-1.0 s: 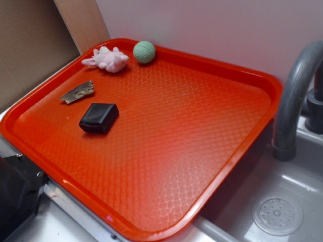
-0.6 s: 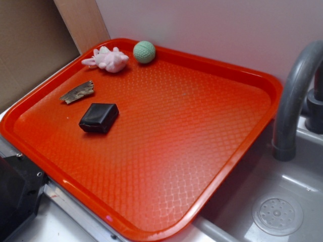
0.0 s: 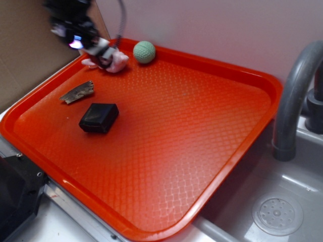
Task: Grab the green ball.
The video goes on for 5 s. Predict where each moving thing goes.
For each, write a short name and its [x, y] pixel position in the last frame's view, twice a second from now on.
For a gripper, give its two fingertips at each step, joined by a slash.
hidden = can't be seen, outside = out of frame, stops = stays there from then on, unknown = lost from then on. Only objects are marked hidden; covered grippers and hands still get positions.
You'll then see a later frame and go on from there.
robot's right gripper: [79, 43]/[103, 56] [103, 38]/[123, 49] [108, 31]/[129, 40] [126, 37]/[146, 47] [126, 42]/[142, 51] [128, 44]/[137, 48] [129, 45]/[134, 48] [126, 45]/[136, 51] [123, 44]/[139, 53] [125, 47]/[141, 57] [131, 53]/[147, 63]

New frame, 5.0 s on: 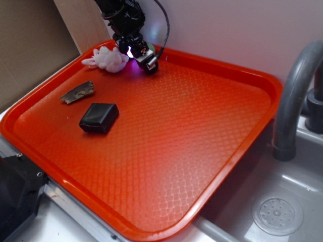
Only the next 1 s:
green ball: [145, 52] [141, 52] [119, 35]
robot's right gripper: [131, 53]/[147, 63] [134, 54]/[147, 62] [110, 38]/[122, 44]

